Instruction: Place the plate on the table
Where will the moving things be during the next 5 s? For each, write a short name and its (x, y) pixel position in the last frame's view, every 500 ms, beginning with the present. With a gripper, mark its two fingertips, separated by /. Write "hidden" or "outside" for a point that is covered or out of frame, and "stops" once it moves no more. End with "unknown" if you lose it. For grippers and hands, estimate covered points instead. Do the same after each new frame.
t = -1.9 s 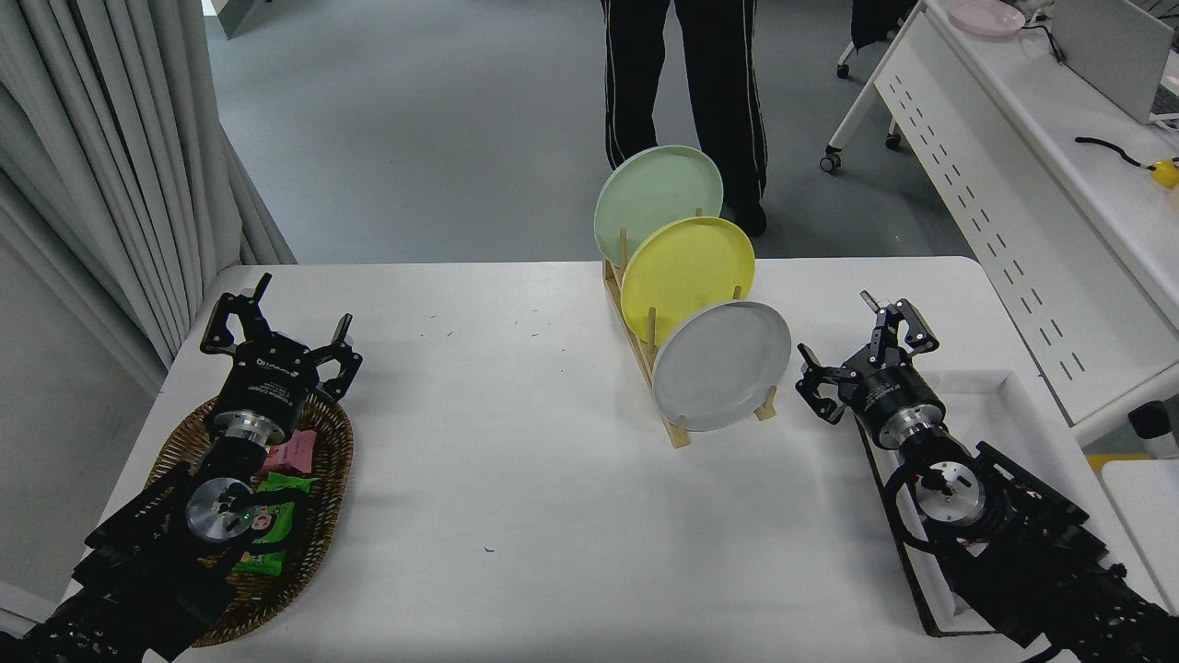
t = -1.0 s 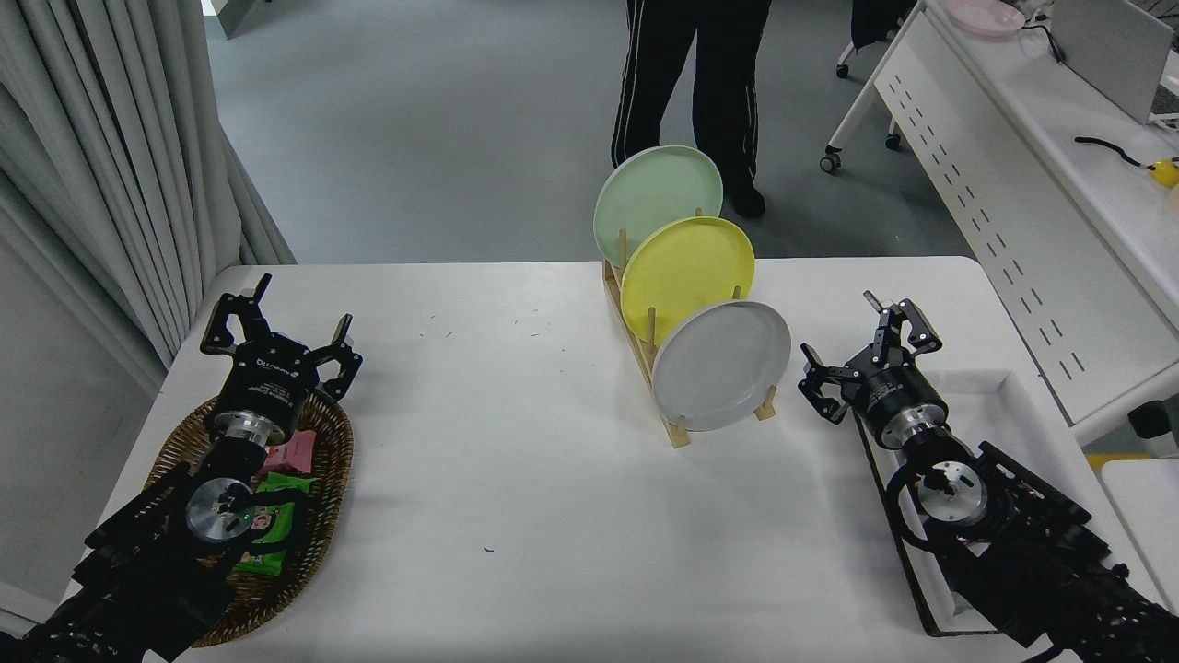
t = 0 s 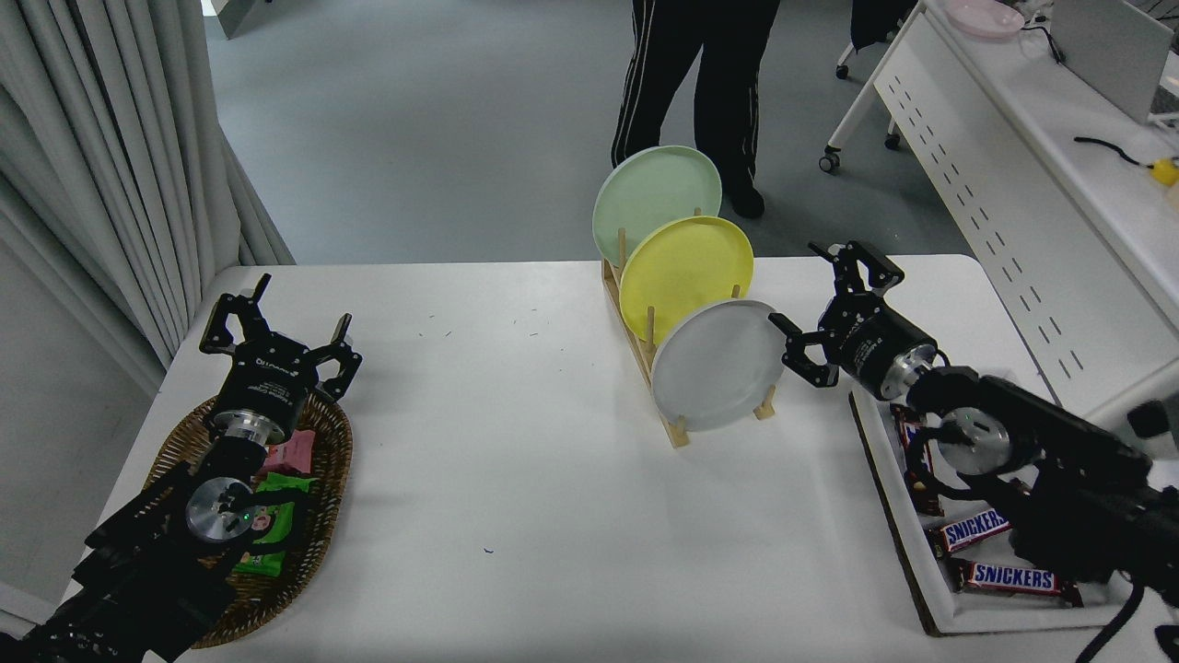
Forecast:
robot's right gripper: (807, 245)/(774, 313) (801, 279)/(792, 355) (792, 263)/(791, 341) (764, 243)/(760, 318) (746, 260)/(742, 334) (743, 265)/(739, 315) (741, 270)/(738, 307) (734, 276)/(732, 303) (731, 282)/(730, 298) (731, 287)/(731, 296) (731, 293)/(731, 293)

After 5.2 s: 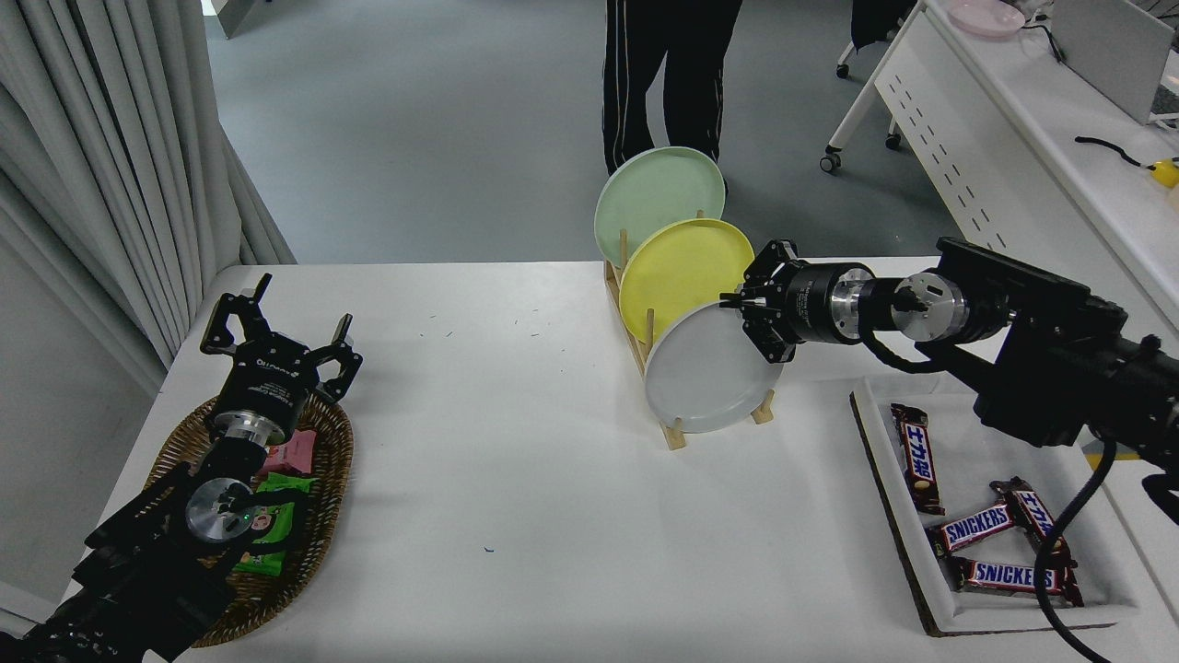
grey plate: (715, 367) (729, 328) (702, 319) (670, 408) (624, 486) (618, 531) (606, 547) (598, 549) (603, 552) stops
robot's right gripper: (731, 294)/(731, 294) (748, 246)/(748, 246) (734, 236)/(734, 236) (711, 339)/(711, 339) (670, 428)/(670, 428) (679, 481)/(679, 481) (662, 506)/(662, 506) stops

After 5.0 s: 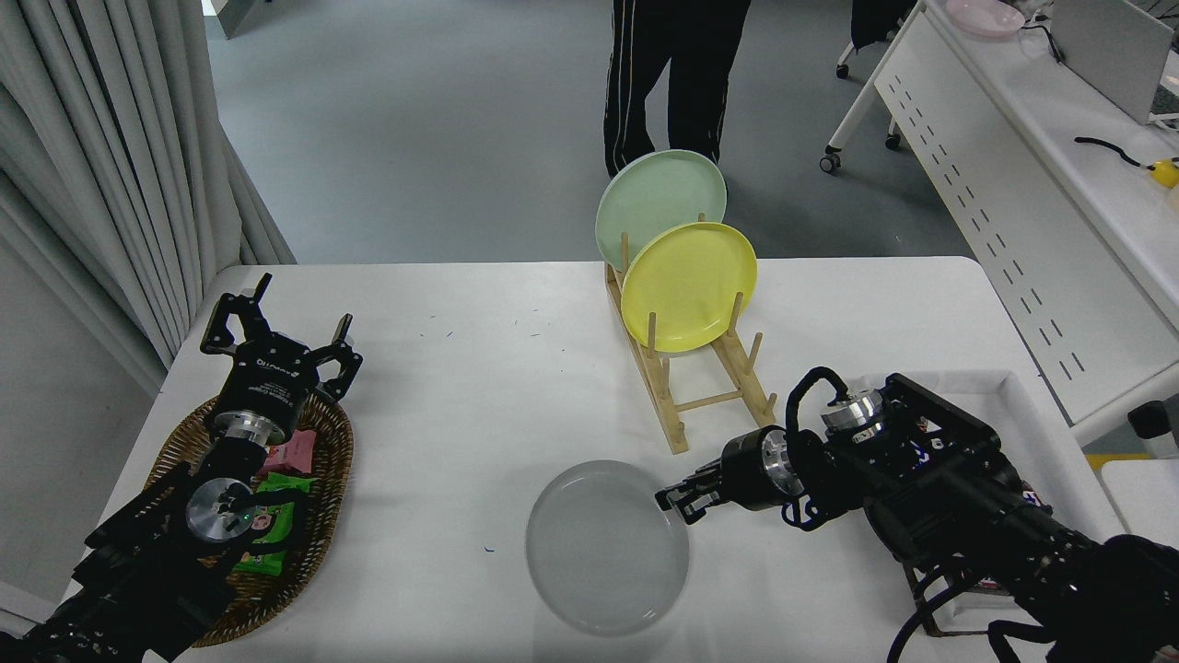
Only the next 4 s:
robot's right gripper: (668, 507)/(668, 507) (694, 482)/(649, 515) (629, 411)/(587, 451) (565, 317)/(527, 380) (729, 156)/(667, 217) (877, 173)/(802, 224) (939, 252)/(864, 292) (948, 284)/(872, 316) (939, 276)/(863, 309)

